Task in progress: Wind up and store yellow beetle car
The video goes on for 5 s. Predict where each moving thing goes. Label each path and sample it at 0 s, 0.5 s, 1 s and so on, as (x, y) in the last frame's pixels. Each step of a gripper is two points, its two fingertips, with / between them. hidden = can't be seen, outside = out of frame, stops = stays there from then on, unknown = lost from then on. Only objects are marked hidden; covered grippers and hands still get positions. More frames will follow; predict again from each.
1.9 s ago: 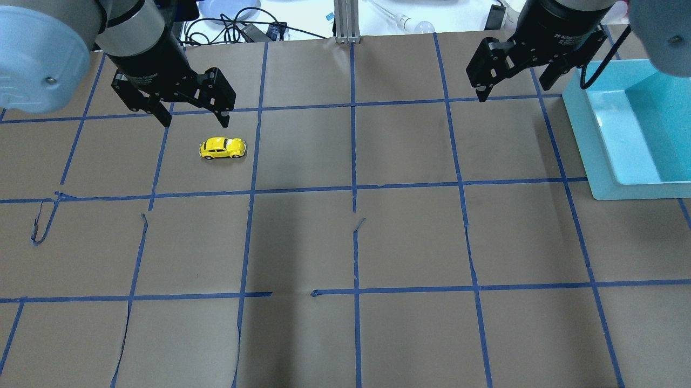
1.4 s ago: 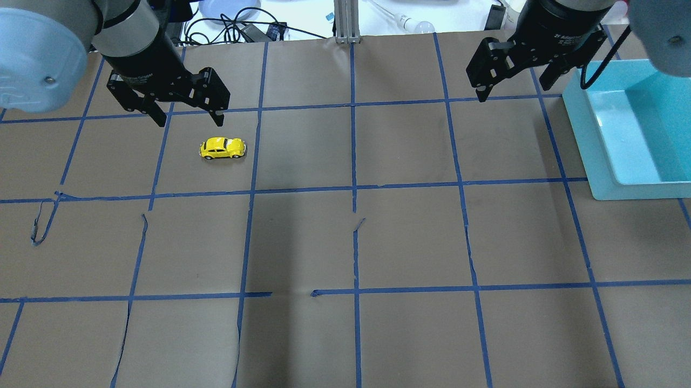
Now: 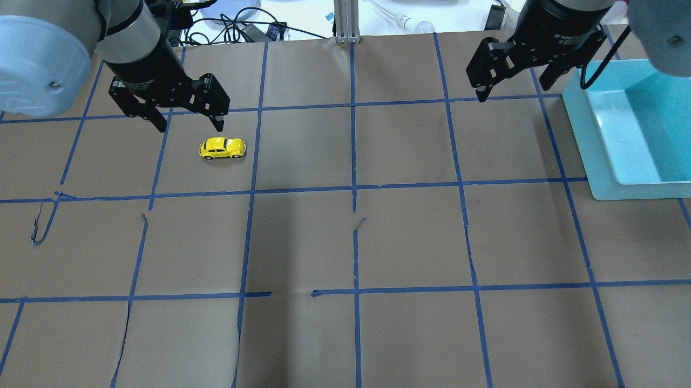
yellow beetle toy car: (222, 149) (222, 149) (222, 149) (222, 149) (222, 149) (222, 149) (222, 149) (223, 148) (225, 148) (226, 147) (239, 135)
robot's left gripper: (167, 129)/(219, 127) (168, 129)/(220, 127) (155, 120)/(205, 113) (154, 136)/(193, 111) (176, 146)/(193, 110) (195, 151)/(202, 117) (205, 155)/(209, 123) (212, 159)/(216, 129) (216, 160)/(220, 132) (223, 154)/(225, 140) (237, 139)/(238, 124)

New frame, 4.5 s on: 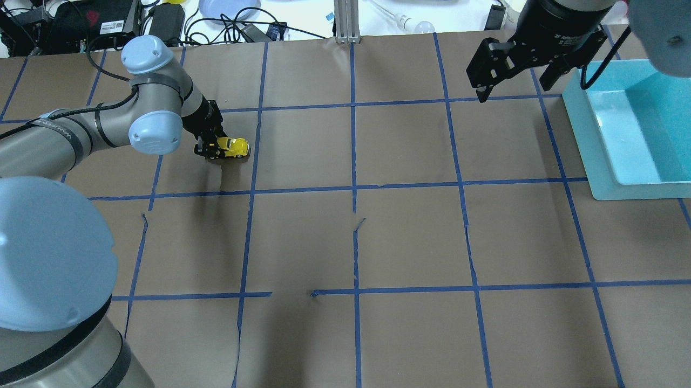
yellow beetle toy car: (226, 148) (237, 136) (278, 134) (289, 144) (275, 142) (262, 139) (244, 140) (225, 140) (207, 141) (181, 144) (158, 146)
robot's left gripper: (223, 154)/(225, 140) (236, 140)/(236, 125) (278, 142)/(278, 127) (286, 151)/(286, 137) (277, 154)/(278, 140) (259, 145)/(261, 131) (245, 145)/(247, 131) (221, 146)/(224, 132) (199, 148)/(202, 134) (173, 151)/(177, 137) (153, 155)/(158, 141)

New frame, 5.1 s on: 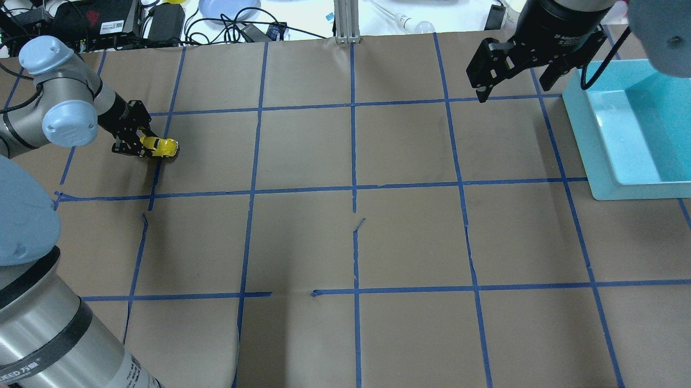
yellow beetle toy car: (155, 147) (175, 148) (230, 149) (386, 150) (516, 150) (552, 150) stops
robot's left gripper: (152, 155)/(156, 141) (145, 149)/(153, 122) (134, 137)/(149, 105) (110, 115)/(144, 91) (116, 84)/(164, 72) (133, 79)/(182, 72) (128, 96)/(179, 95) (133, 116)/(185, 115) (141, 127)/(192, 126) stops
robot's right gripper: (482, 97)/(541, 86) (482, 97)/(540, 86) (482, 97)/(541, 86) (482, 96)/(541, 86) (482, 96)/(540, 86) (485, 99)/(538, 81) (538, 106)/(566, 73) (579, 112)/(581, 76) (564, 125)/(551, 92) (557, 144)/(544, 113) (560, 155)/(549, 124)

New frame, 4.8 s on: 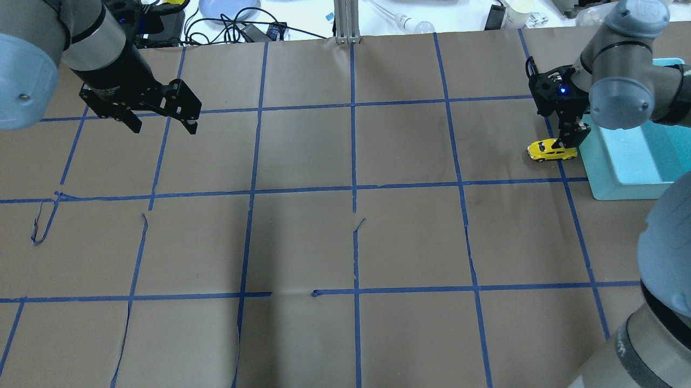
yellow beetle toy car: (552, 150) (552, 150) (552, 150) (553, 153) (559, 145) (569, 132) (578, 119) (610, 115) (646, 116) (648, 122) (651, 131)
robot's left gripper: (143, 130)/(194, 130) (143, 130)/(193, 130) (142, 126)/(193, 126) (142, 120)/(192, 120) stops
robot's right gripper: (561, 150)/(548, 119) (557, 160)/(547, 129) (556, 164)/(547, 134) (554, 163)/(548, 144) (561, 153)/(556, 138) (570, 133)/(567, 117) (580, 124)/(576, 108) (621, 121)/(610, 106) (656, 123)/(635, 112) (651, 125)/(629, 120) (660, 131)/(639, 129)

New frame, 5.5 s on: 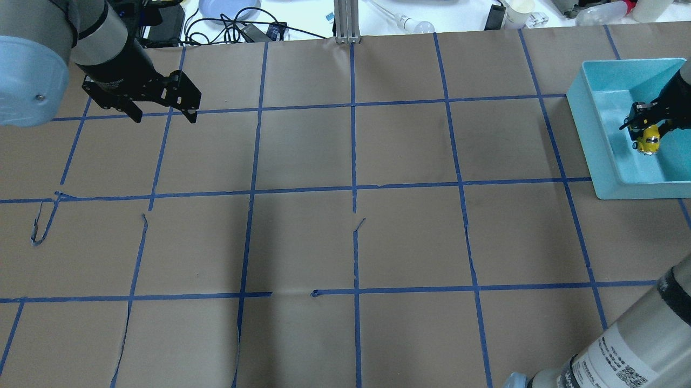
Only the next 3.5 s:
yellow beetle toy car: (648, 137) (643, 142) (632, 144) stops
robot's right gripper: (655, 138)/(634, 138) (651, 142)/(631, 142) (665, 136)/(631, 134) (686, 114)/(637, 108) (624, 97)/(575, 79) (534, 99)/(507, 61) (503, 90)/(513, 46) (493, 72)/(538, 45)

